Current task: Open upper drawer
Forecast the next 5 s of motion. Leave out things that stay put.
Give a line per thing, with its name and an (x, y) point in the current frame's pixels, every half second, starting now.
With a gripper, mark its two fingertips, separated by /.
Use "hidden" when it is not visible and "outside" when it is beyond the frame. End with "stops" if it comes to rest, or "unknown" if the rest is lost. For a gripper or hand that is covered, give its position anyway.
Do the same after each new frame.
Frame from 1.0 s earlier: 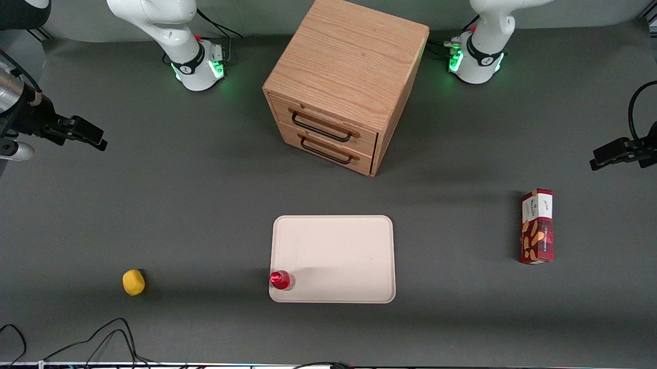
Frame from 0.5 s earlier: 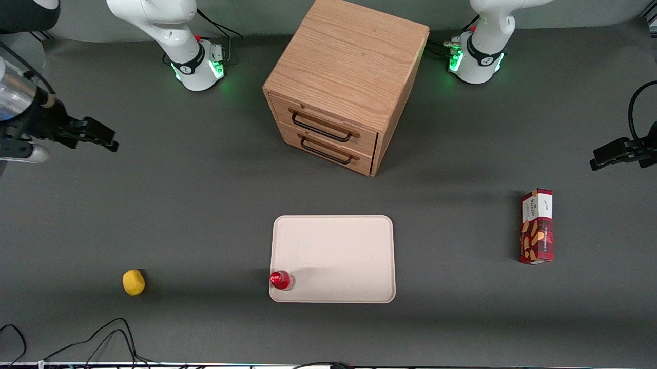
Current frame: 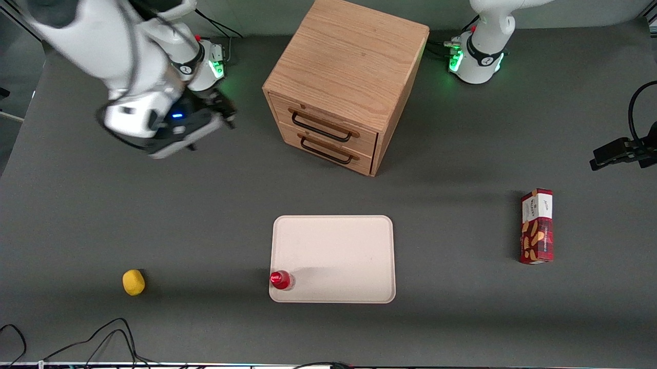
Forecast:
upper wooden drawer with black handle: (343, 92) (343, 92) (343, 92) (343, 92) (343, 92) (343, 92) (342, 93) (339, 99) (335, 108) (330, 117) (322, 131)
gripper: (194, 147)/(230, 127) (287, 149)/(309, 119) (300, 150)/(318, 120) (307, 154)/(323, 125) (310, 157)/(326, 129) (305, 159)/(320, 132) (306, 160)/(321, 133) (300, 168)/(316, 140) (292, 181)/(309, 154) (289, 191)/(307, 164) (274, 206)/(293, 179)

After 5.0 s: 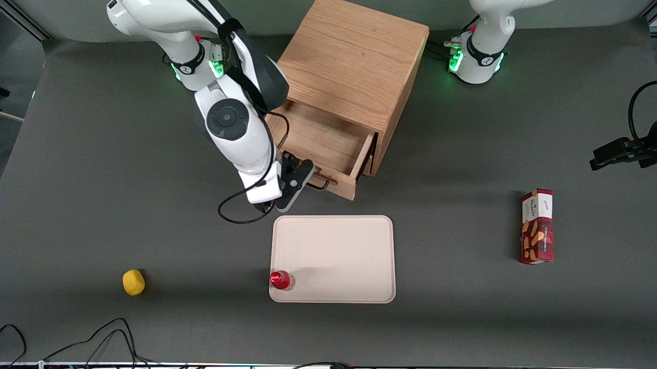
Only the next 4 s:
upper wooden drawer with black handle: (322, 131) (317, 142) (310, 153) (305, 161) stops
gripper: (274, 206)/(293, 179) (265, 218)/(286, 191) (257, 228)/(279, 201) (248, 238)/(270, 212) (246, 241)/(268, 214) (250, 238)/(273, 211) (253, 232)/(275, 204) (194, 220)/(224, 191) (71, 169)/(106, 161)

